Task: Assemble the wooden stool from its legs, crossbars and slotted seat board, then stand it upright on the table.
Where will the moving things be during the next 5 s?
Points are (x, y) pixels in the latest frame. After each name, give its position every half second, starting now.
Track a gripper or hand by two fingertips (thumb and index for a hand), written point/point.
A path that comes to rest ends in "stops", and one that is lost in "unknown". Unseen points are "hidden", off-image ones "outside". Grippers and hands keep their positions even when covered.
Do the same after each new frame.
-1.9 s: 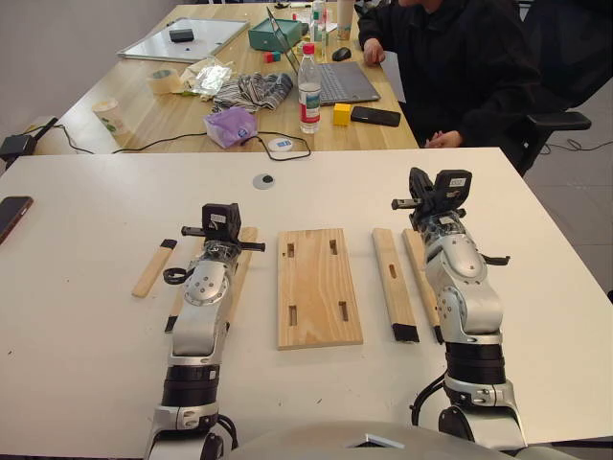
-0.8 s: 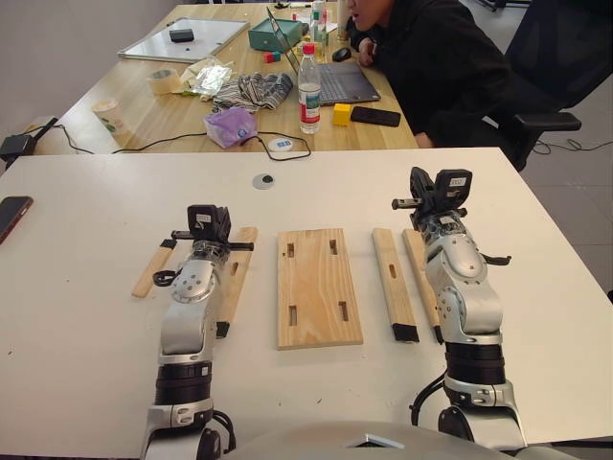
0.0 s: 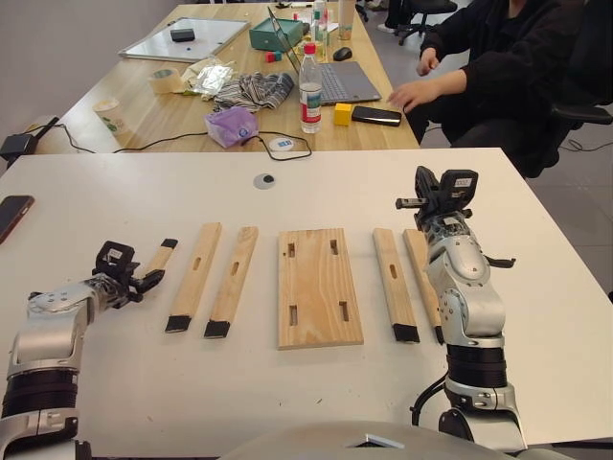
short wooden crossbar with black tip: (154, 268) (157, 268) (207, 137) (290, 135) (316, 132) (323, 145) (328, 155) (399, 188) (415, 229) (418, 243) (421, 246)
black smartphone: (375, 116) (456, 40) (507, 8) (497, 3) (463, 35) (488, 74) (488, 114) (477, 94) (468, 93) (461, 104) (459, 106)
left gripper: (140, 264)/(164, 271) (143, 283)/(160, 289) (183, 166)/(202, 175) (258, 160)/(275, 174) (282, 161)/(298, 176) (290, 169)/(304, 184) (282, 166)/(302, 187) (243, 146)/(267, 158) (228, 157)/(246, 164) (218, 161)/(232, 166) (210, 154)/(225, 159)
right gripper: (419, 167)/(427, 169) (413, 167)/(421, 169) (376, 151)/(387, 152) (333, 105)/(346, 104) (328, 103)/(340, 101) (342, 110)/(352, 104) (348, 113)/(359, 108) (411, 159)/(423, 154) (427, 204)/(438, 199) (429, 219)/(440, 215) (432, 221)/(442, 217)
hand on the left: (436, 62)/(429, 70) (447, 51)/(445, 61) (482, 8)/(486, 10) (477, 2)/(481, 0) (452, 11)/(448, 1) (439, 103)/(433, 109) (425, 121)/(420, 132) (456, 95)/(453, 109) (457, 97)/(456, 113) (452, 118)/(450, 134) (451, 133)/(450, 148)
hand on the right: (398, 103)/(387, 100) (472, 28)/(451, 56) (518, 5)/(497, 12) (515, 0)/(488, 9) (480, 27)/(457, 49) (497, 63)/(479, 84) (492, 101)/(482, 112) (482, 81)/(479, 99) (474, 79)/(472, 101) (468, 89)/(467, 113) (463, 92)/(464, 117)

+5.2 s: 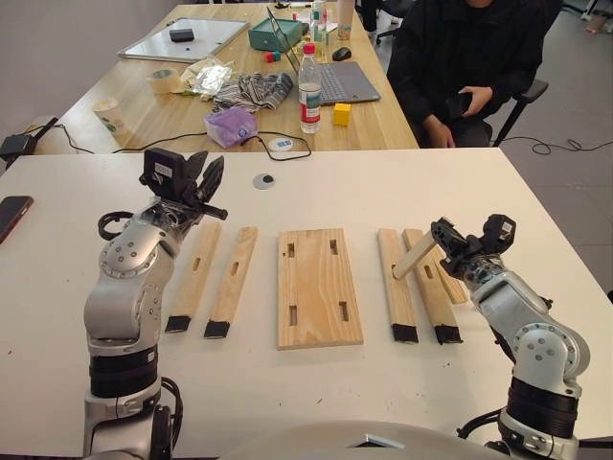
short wooden crossbar with black tip: (421, 248) (417, 245) (427, 253) (446, 259) (457, 267) (459, 268) (456, 268) (456, 269) (458, 269) stops
slotted wooden leg with black tip: (397, 284) (397, 284) (412, 290) (432, 296) (441, 302) stops
slotted wooden leg with black tip: (431, 285) (431, 285) (433, 285) (448, 286) (455, 287) stops
short plain wooden crossbar: (446, 273) (446, 273) (448, 274) (458, 274) (464, 275) stops
black smartphone: (459, 104) (470, 94) (475, 64) (468, 61) (448, 81) (450, 88) (457, 91) stops
left gripper: (208, 151)/(223, 156) (212, 150)/(227, 156) (213, 155)/(229, 160) (208, 158)/(224, 163) (203, 156)/(219, 160) (200, 154)/(216, 158) (196, 155)/(211, 158) (197, 153)/(212, 156) (201, 148)/(217, 151) (201, 146)/(216, 150) (187, 155)/(203, 158)
right gripper: (432, 223)/(443, 219) (421, 219)/(432, 215) (430, 227)/(440, 223) (449, 234)/(459, 231) (461, 245)/(472, 241) (453, 261)/(470, 259) (439, 225)/(460, 217) (429, 195)/(447, 186) (422, 196)/(434, 193) (417, 204)/(426, 202) (434, 225)/(449, 221)
hand on the left: (450, 136)/(450, 149) (461, 92)/(463, 108) (465, 59)/(471, 80) (467, 52)/(472, 75) (448, 69)/(446, 85) (450, 76)/(446, 91) (459, 81)/(455, 98) (463, 82)/(459, 99) (462, 81)/(458, 97) (459, 80)/(454, 97) (459, 82)/(452, 98)
hand on the right: (461, 90)/(464, 115) (474, 78)/(478, 102) (482, 52)/(478, 78) (481, 55)/(475, 74) (502, 94)/(492, 109) (507, 104)/(498, 119) (515, 105)/(510, 118) (521, 102)/(518, 113) stops

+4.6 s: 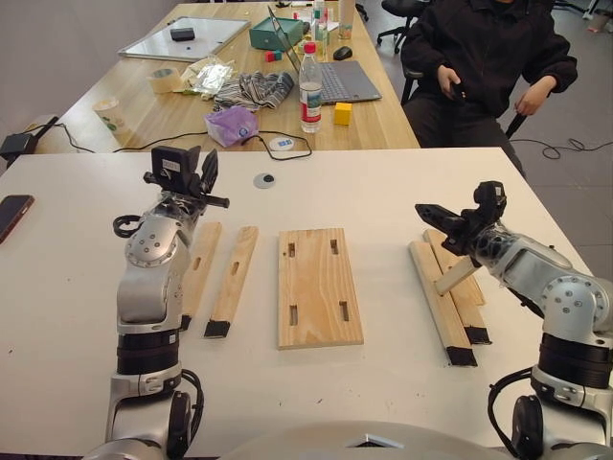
short wooden crossbar with black tip: (462, 272) (460, 272) (458, 272) (457, 271) (453, 271) (442, 270) (435, 262) (433, 249) (429, 241) (424, 233) (420, 163)
slotted wooden leg with black tip: (442, 303) (442, 303) (442, 303) (442, 303) (438, 302) (432, 301) (428, 292) (426, 279) (418, 271) (410, 263) (371, 178)
slotted wooden leg with black tip: (456, 287) (456, 287) (456, 287) (456, 287) (459, 281) (462, 279) (464, 280) (467, 281) stops
left gripper: (200, 146)/(216, 149) (184, 158)/(200, 160) (167, 170)/(184, 171) (150, 182)/(168, 181) (153, 180)/(170, 178) (157, 176)/(174, 175) (160, 175)/(177, 175) (162, 172)/(180, 172) (165, 167)/(182, 167) (168, 162)/(185, 162) (222, 113)/(238, 115)
right gripper: (416, 206)/(425, 204) (439, 230)/(455, 225) (462, 254)/(485, 246) (485, 278)/(514, 267) (458, 338)/(475, 317) (435, 344)/(453, 326) (429, 326)/(451, 312) (426, 309)/(450, 297) (419, 299)/(442, 290) (413, 289)/(435, 283) (385, 225)/(406, 216)
hand on the right: (520, 101)/(517, 111) (518, 102)/(514, 114) (516, 104)/(511, 117) (513, 105)/(509, 120) (514, 107)/(509, 120) (514, 107)/(509, 120) (514, 107)/(510, 120) (515, 107)/(511, 120) (515, 106)/(511, 119) (516, 104)/(512, 118) (519, 102)/(515, 115)

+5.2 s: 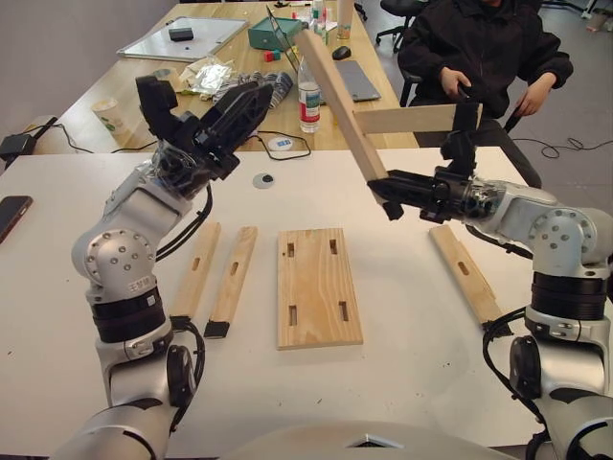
short wooden crossbar with black tip: (418, 119) (402, 130) (403, 130) (404, 130) (403, 123) (401, 129) (392, 151) (385, 166) (398, 219) (413, 248) (416, 252)
slotted wooden leg with black tip: (347, 124) (321, 140) (322, 159) (323, 178) (330, 182) (338, 186) (339, 194) (334, 198) (366, 235) (394, 254) (399, 256)
left gripper: (257, 82)/(272, 85) (283, 106)/(306, 113) (275, 137)/(296, 139) (267, 167)/(286, 165) (268, 181)/(285, 178) (276, 188)/(291, 184) (273, 189)/(294, 190) (268, 201)/(288, 207) (237, 206)/(257, 209) stops
right gripper: (368, 184)/(388, 172) (359, 206)/(374, 186) (375, 208)/(384, 183) (391, 210)/(394, 181) (399, 197)/(397, 169) (400, 196)/(398, 170) (391, 206)/(392, 183) (381, 216)/(386, 194) (389, 254)/(403, 239) (405, 280)/(426, 269) (416, 300)/(421, 290)
hand on the left: (469, 83)/(458, 99) (466, 81)/(457, 99) (438, 85)/(432, 100) (409, 88)/(407, 100) (394, 76)/(395, 88) (396, 75)/(396, 88) (400, 89)/(402, 104) (405, 99)/(408, 115) stops
hand on the right: (521, 102)/(517, 114) (523, 100)/(519, 110) (522, 105)/(519, 118) (521, 111)/(519, 125) (520, 88)/(525, 98) (524, 91)/(527, 101) (522, 106)/(521, 119) (522, 115)/(520, 130) stops

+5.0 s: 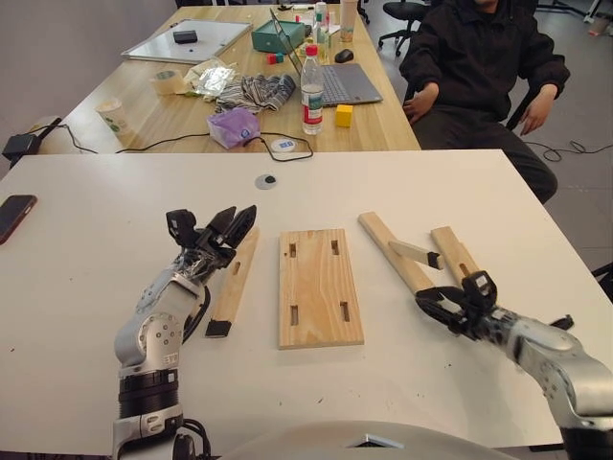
short wooden crossbar with black tip: (416, 252) (416, 252) (416, 252) (416, 252) (414, 247) (411, 241) (411, 234) (422, 219) (409, 219) (414, 215) (419, 213)
left gripper: (236, 206)/(256, 205) (234, 207)/(253, 203) (235, 180)/(260, 176) (238, 173)/(264, 168) (239, 176)/(266, 170) (239, 179)/(268, 172) (235, 177)/(265, 171) (216, 156)/(244, 156) (227, 151)/(254, 152) (233, 150)/(260, 152) (235, 150)/(262, 152)
right gripper: (416, 300)/(421, 290) (395, 195)/(409, 179) (403, 216)/(411, 204) (406, 236)/(412, 224) (401, 234)/(408, 223) (395, 229)/(403, 218) (395, 221)/(404, 212) (423, 204)/(434, 202) (414, 203)/(424, 203) (419, 199)/(430, 201) (425, 196)/(436, 199)
hand on the left: (406, 102)/(409, 118) (403, 96)/(407, 112) (402, 97)/(406, 113) (405, 98)/(408, 114) (405, 98)/(408, 114) (405, 98)/(408, 114) (405, 98)/(408, 114) (402, 99)/(406, 115) (402, 99)/(406, 115) (402, 99)/(406, 115) (398, 92)/(401, 106)
hand on the right: (523, 118)/(522, 133) (522, 112)/(520, 128) (523, 111)/(521, 126) (523, 114)/(520, 130) (523, 115)/(520, 130) (523, 115)/(521, 130) (522, 115)/(521, 130) (520, 115)/(518, 130) (519, 115)/(518, 130) (519, 115)/(518, 130) (514, 104)/(509, 117)

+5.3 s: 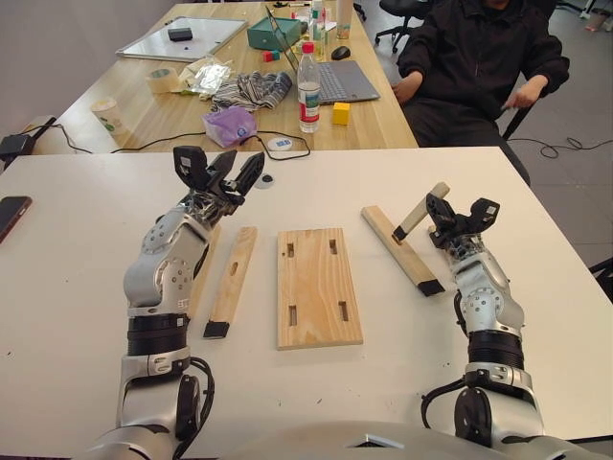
short wooden crossbar with black tip: (421, 212) (421, 212) (420, 214) (419, 216) (418, 218) (416, 222) stops
slotted wooden leg with black tip: (402, 250) (403, 251) (401, 253) (404, 253) (404, 255) (403, 260) stops
right gripper: (427, 195)/(439, 197) (428, 195)/(440, 197) (425, 196)/(437, 198) (423, 198)/(434, 200) (421, 201)/(432, 202) (419, 206)/(431, 207) (416, 210)/(429, 211) stops
hand on the left: (395, 87)/(397, 100) (397, 92)/(401, 106) (402, 98)/(406, 114) (402, 98)/(406, 114) (402, 98)/(406, 114) (402, 97)/(405, 114) (401, 97)/(404, 113) (401, 97)/(404, 113) (401, 97)/(404, 113) (398, 92)/(401, 108) (394, 85)/(397, 100)
hand on the right: (511, 96)/(503, 107) (536, 3)/(539, 0) (534, 3)/(538, 0) (537, 2)/(541, 0) (538, 2)/(542, 0) (538, 2)/(542, 0) (538, 2)/(542, 0) (538, 2)/(542, 0) (538, 2)/(542, 0) (545, 2)/(549, 0) (556, 3)/(560, 0)

